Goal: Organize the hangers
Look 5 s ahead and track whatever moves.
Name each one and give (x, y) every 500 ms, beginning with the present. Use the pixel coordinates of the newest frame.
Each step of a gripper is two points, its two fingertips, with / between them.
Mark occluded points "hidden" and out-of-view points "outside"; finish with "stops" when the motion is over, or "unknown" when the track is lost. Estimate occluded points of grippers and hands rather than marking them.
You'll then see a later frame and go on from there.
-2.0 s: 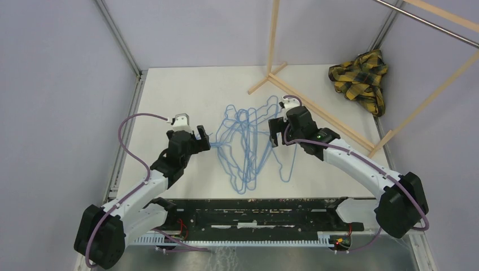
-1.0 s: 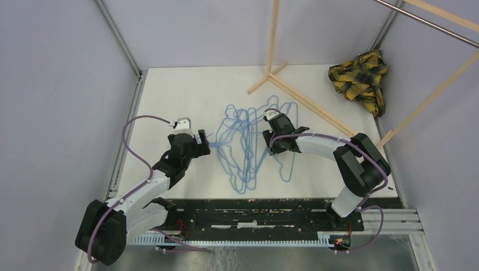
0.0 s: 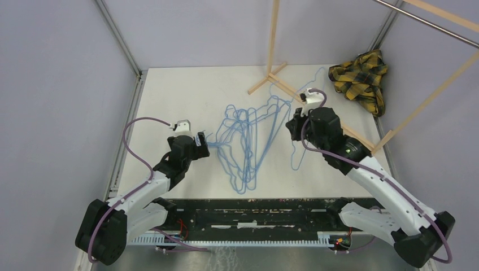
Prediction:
blue wire hanger: (302, 115) (336, 62) (353, 45) (360, 41) (363, 40) (361, 41) (369, 43) (386, 50) (401, 54) (381, 57) (372, 58)
robot's right gripper: (288, 123)/(288, 123) (314, 71)/(314, 71) (331, 53)/(331, 53) (333, 49)/(333, 49) (345, 46)/(345, 46) (341, 50)/(341, 50) (346, 47)/(346, 47) (367, 53)/(367, 53) (379, 62)/(381, 63) (380, 67)/(400, 81) (363, 68)/(378, 73)

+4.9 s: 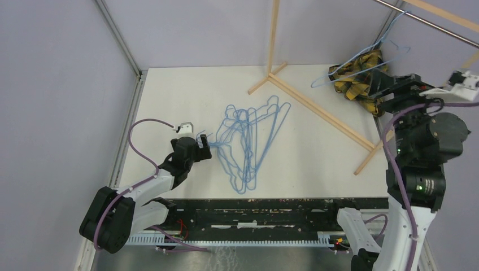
blue wire hanger: (370, 58) (381, 56) (382, 65) (384, 58) (377, 64) (381, 57) (379, 59) (377, 65) (381, 67) (389, 69) (400, 64)
blue wire hanger: (260, 138) (260, 138) (260, 138) (260, 138) (262, 137) (267, 131) (259, 105) (268, 68) (310, 35) (333, 29) (347, 33)
blue wire hanger: (238, 150) (238, 150) (238, 150) (238, 150) (239, 151) (245, 157) stops
robot's right gripper: (375, 67)/(392, 74) (298, 86)/(310, 86) (235, 134)/(245, 129) (247, 137)/(255, 134) (252, 135)/(254, 135) (260, 134)/(260, 134) (255, 123)/(255, 123) (254, 66)/(254, 66) (296, 32)/(296, 32) (316, 23)/(316, 23) (329, 28)/(329, 28)

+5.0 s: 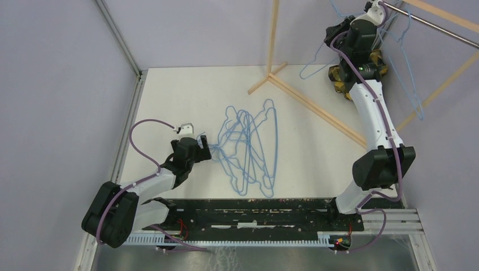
blue wire hanger: (400, 64) (376, 64) (376, 61) (387, 57) (392, 59) (394, 65) (395, 71) (394, 72) (389, 70) (378, 64) (388, 64)
blue wire hanger: (348, 33) (344, 36) (347, 36) (354, 36) (360, 42) (359, 48) (357, 52) (359, 49) (354, 52) (344, 49) (348, 48)
robot's right gripper: (329, 29)/(329, 29) (325, 34)/(325, 34) (329, 32)/(329, 32) (337, 30)/(337, 30) (347, 33)/(347, 34) (342, 39)/(355, 49) (361, 44)/(382, 55) (319, 57)/(339, 58) (247, 133)/(260, 125) (250, 155)/(262, 148) (254, 150)/(261, 147)

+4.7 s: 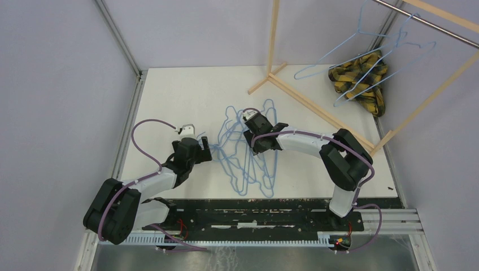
blue wire hanger: (347, 49) (349, 48) (352, 45) (351, 44) (349, 46) (353, 47) (355, 48) (359, 49) (364, 50) (353, 49) (352, 49)
blue wire hanger: (247, 153) (251, 150) (255, 142) (252, 129) (243, 112) (254, 71) (280, 35) (295, 28) (312, 27) (314, 25) (307, 25)
robot's right gripper: (254, 151)/(263, 146) (254, 150)/(257, 148) (258, 145)/(258, 145) (254, 141)/(254, 141) (230, 120)/(230, 120) (247, 84)/(247, 84) (271, 34)/(271, 34) (286, 31)/(286, 31) (303, 28)/(303, 28) (307, 33)/(311, 35) (312, 40)/(326, 45)

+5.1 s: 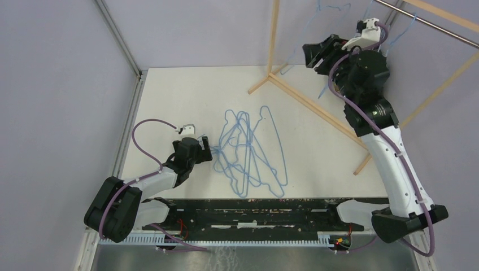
blue wire hanger: (313, 27) (303, 25) (319, 31) (320, 32) (316, 31) (315, 30) (321, 32) (316, 31) (313, 31) (311, 28) (309, 26)
blue wire hanger: (267, 147) (267, 147) (267, 147) (267, 148) (267, 148) (268, 147) (269, 143) (267, 120) (267, 72) (284, 39) (299, 23)
robot's left gripper: (190, 152)/(209, 149) (190, 152)/(209, 149) (190, 152)/(209, 149) (190, 152)/(209, 149) (190, 124)/(210, 120) (189, 129)/(209, 125) stops
robot's right gripper: (304, 46)/(318, 48) (237, 141)/(247, 134) (253, 163)/(263, 156) (255, 158)/(262, 154) (257, 156)/(261, 154) (254, 153)/(256, 151) (255, 154)/(255, 154) (255, 134)/(255, 134) (252, 66)/(252, 66) (261, 35)/(261, 35) (284, 15)/(284, 15)

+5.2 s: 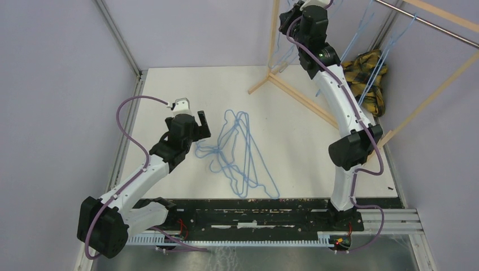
blue wire hanger: (308, 25) (311, 24) (317, 25) (322, 25) (313, 26) (305, 31) (313, 31) (309, 28) (313, 25) (309, 27) (314, 18)
blue wire hanger: (305, 22) (311, 25) (316, 25) (325, 27) (321, 28) (307, 31) (301, 27) (306, 31) (311, 27) (309, 28) (317, 27)
robot's right gripper: (283, 15)/(283, 15) (291, 6)/(291, 6) (303, 7)/(303, 7) (313, 11)/(313, 11) (301, 20)/(311, 27) (307, 31)/(326, 37) (239, 110)/(253, 105) (239, 164)/(246, 159) (235, 170)/(237, 168) (241, 162)/(242, 161) (242, 168)/(246, 166)

